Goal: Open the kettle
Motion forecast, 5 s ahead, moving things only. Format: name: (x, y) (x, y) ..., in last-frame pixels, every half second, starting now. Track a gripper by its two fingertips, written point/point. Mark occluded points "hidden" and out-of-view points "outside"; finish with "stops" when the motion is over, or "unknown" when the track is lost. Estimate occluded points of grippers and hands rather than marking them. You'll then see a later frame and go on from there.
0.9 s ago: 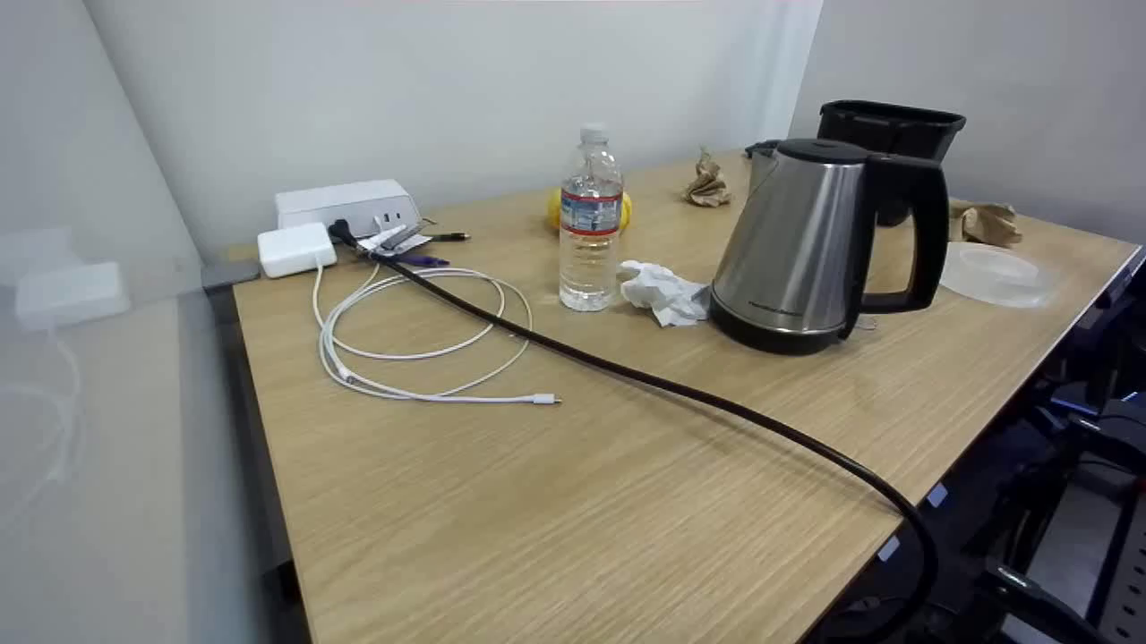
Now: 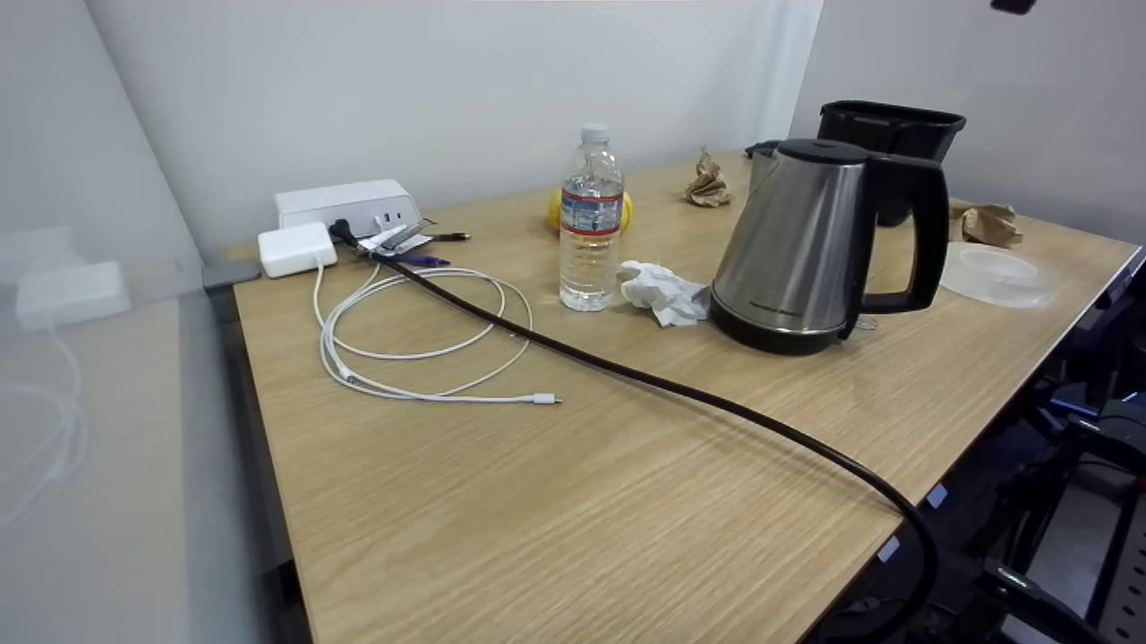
gripper: (1000, 8)/outside (873, 45)/(834, 36) (839, 80)/(833, 79) (832, 112)/(831, 112) (828, 121)/(827, 121) (826, 123)/(825, 123) (819, 133)/(818, 133) (821, 134)/(821, 134) (821, 135)/(820, 135) (801, 96)/(801, 96) (802, 94)/(802, 94)

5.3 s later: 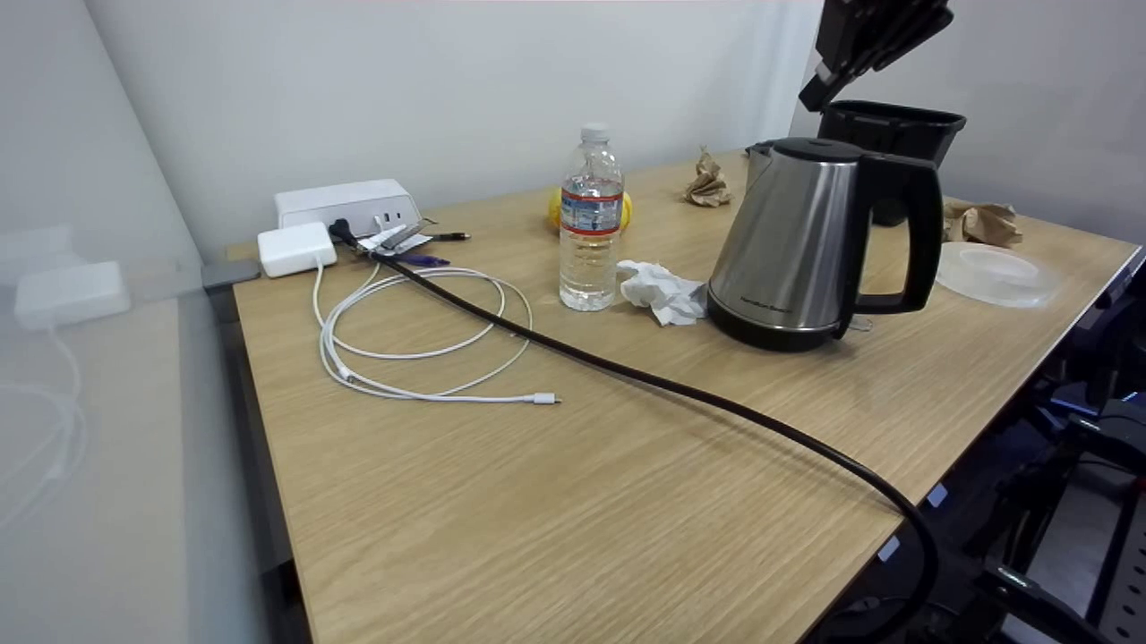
black kettle lid: (817, 149) (817, 149) (817, 149) (817, 149) (817, 149) (817, 149) (820, 145) (824, 141) (842, 128) (879, 102) (877, 102)
gripper: (808, 105)/(807, 105) (811, 136)/(811, 136) (812, 136)/(811, 136) (812, 136)/(811, 136) (811, 136)/(811, 136) (811, 136)/(811, 136) (814, 136)/(813, 136) (814, 126)/(813, 126) (817, 110)/(816, 110) (847, 16)/(847, 16) (876, 16)/(854, 9)

